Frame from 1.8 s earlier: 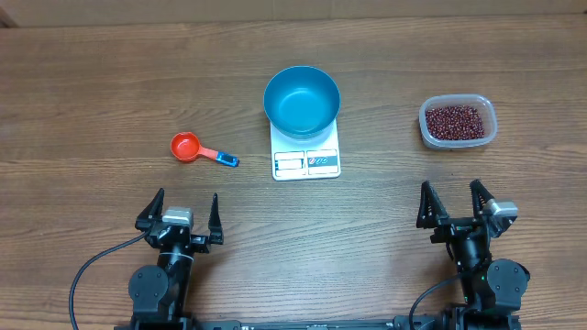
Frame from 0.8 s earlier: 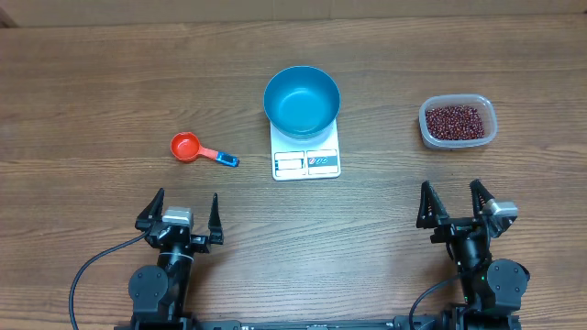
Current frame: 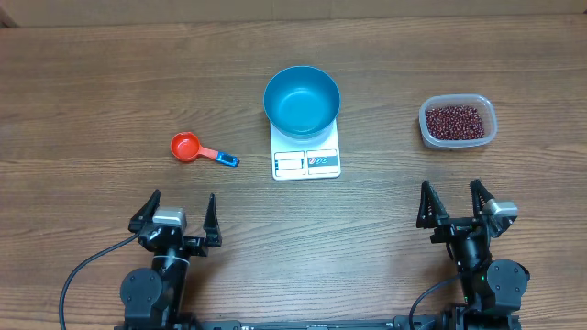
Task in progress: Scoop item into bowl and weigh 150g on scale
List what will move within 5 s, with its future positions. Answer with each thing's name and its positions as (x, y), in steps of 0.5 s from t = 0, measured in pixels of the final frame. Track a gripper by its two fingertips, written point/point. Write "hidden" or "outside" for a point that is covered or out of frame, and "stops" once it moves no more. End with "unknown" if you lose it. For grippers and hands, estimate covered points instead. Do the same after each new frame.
robot's left gripper: (161, 192)/(212, 196) (159, 192)/(210, 196) (154, 190)/(207, 194) (157, 178)/(209, 181) (159, 170)/(210, 172) (161, 172)/(210, 172) (131, 172)/(180, 152) (165, 171)/(203, 151) (171, 177)/(196, 147) (179, 165)/(197, 142) (178, 168)/(199, 143)

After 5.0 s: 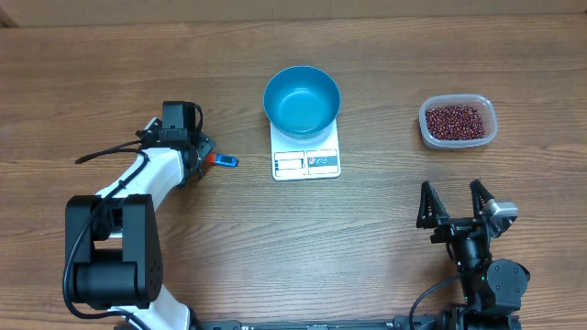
red scoop with blue handle: (201, 154) (201, 155) (201, 155) (201, 155) (203, 153) (196, 146) (191, 146) (213, 160) (244, 172) (271, 179) (279, 180)
robot's left gripper: (178, 168)/(199, 143) (169, 169)/(187, 147) (171, 170)/(180, 152) (177, 165)/(185, 149) (179, 163)/(185, 151) (182, 161)/(183, 161) (175, 147)/(175, 147) (187, 162)/(187, 161) (226, 171)/(226, 170) (249, 179)/(250, 179) (252, 181)/(252, 181)
robot's right gripper: (426, 185)/(473, 183) (426, 185)/(473, 183) (426, 185)/(473, 183) (426, 185)/(473, 183) (426, 185)/(473, 183) (426, 185)/(473, 183) (426, 185)/(473, 183) (386, 216)/(401, 204) (381, 224)/(394, 210) (382, 215)/(389, 211) (322, 215)/(332, 205)

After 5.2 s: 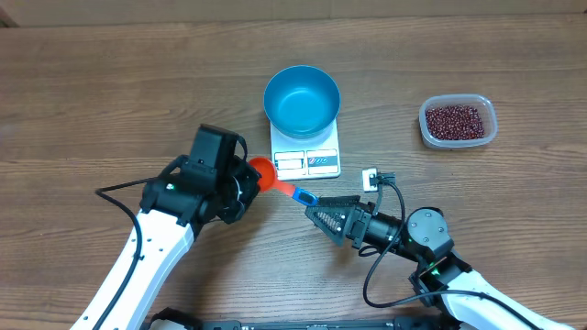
red scoop with blue handle: (281, 181) (311, 195) (313, 192) (313, 192) (313, 195) (316, 196) (337, 193) (391, 174) (444, 155) (487, 142) (489, 150)
robot's left gripper: (256, 186)/(257, 186) (285, 199)/(285, 199) (288, 193)/(288, 193) (288, 194)/(288, 194) (287, 195)/(287, 195) (286, 197)/(289, 194) (272, 216)/(300, 180) (272, 216)/(300, 180) (272, 216)/(300, 180) (271, 216)/(300, 180) (317, 173)/(317, 173)
robot's right gripper: (307, 209)/(320, 199) (311, 200)/(318, 198) (312, 203)/(318, 202) (315, 201)/(319, 201) (317, 200)/(318, 200) (318, 201)/(318, 201) (343, 194)/(343, 194) (392, 193)/(392, 193) (422, 154)/(422, 154) (489, 154)/(489, 154) (486, 159)/(486, 159)

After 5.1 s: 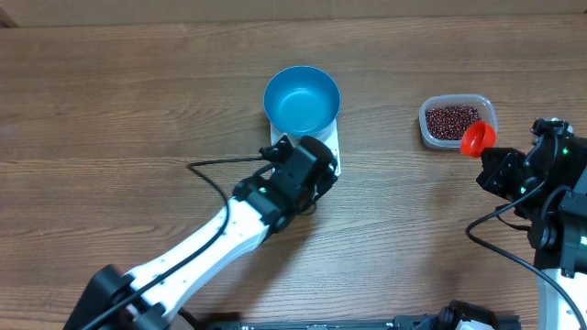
red scoop with blue handle: (489, 151) (486, 153) (485, 153) (484, 154) (483, 154) (483, 154) (483, 153) (482, 153) (479, 154) stops
robot's left gripper: (322, 173)/(322, 173) (317, 165)/(317, 165) (318, 159)/(318, 159) (315, 160)/(316, 159) (313, 160)/(313, 160) (312, 158)/(313, 157) (313, 170)/(314, 170) (304, 170)/(304, 170) (320, 166)/(320, 166) (309, 157)/(309, 157) (311, 157)/(311, 157)

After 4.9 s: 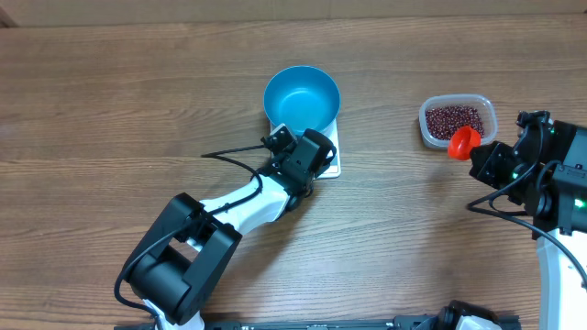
robot's left gripper: (310, 157)/(311, 157) (312, 158)/(312, 158) (313, 158)/(313, 158) (297, 151)/(300, 150) (245, 154)/(289, 152) (316, 162)/(316, 162) (319, 164)/(320, 164) (308, 155)/(308, 155) (311, 157)/(311, 157) (311, 159)/(311, 159) (312, 163)/(312, 163)

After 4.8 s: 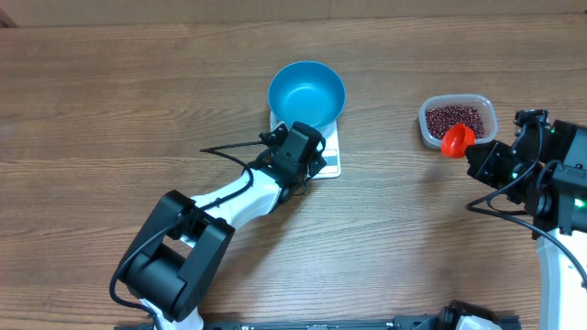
robot's left gripper: (311, 159)/(311, 159) (292, 174)/(292, 174) (249, 142)/(250, 142) (286, 112)/(286, 112) (299, 97)/(300, 97) (298, 109)/(298, 109) (300, 117)/(300, 117) (300, 120)/(300, 120) (303, 124)/(303, 124) (307, 124)/(307, 124) (312, 124)/(313, 124)

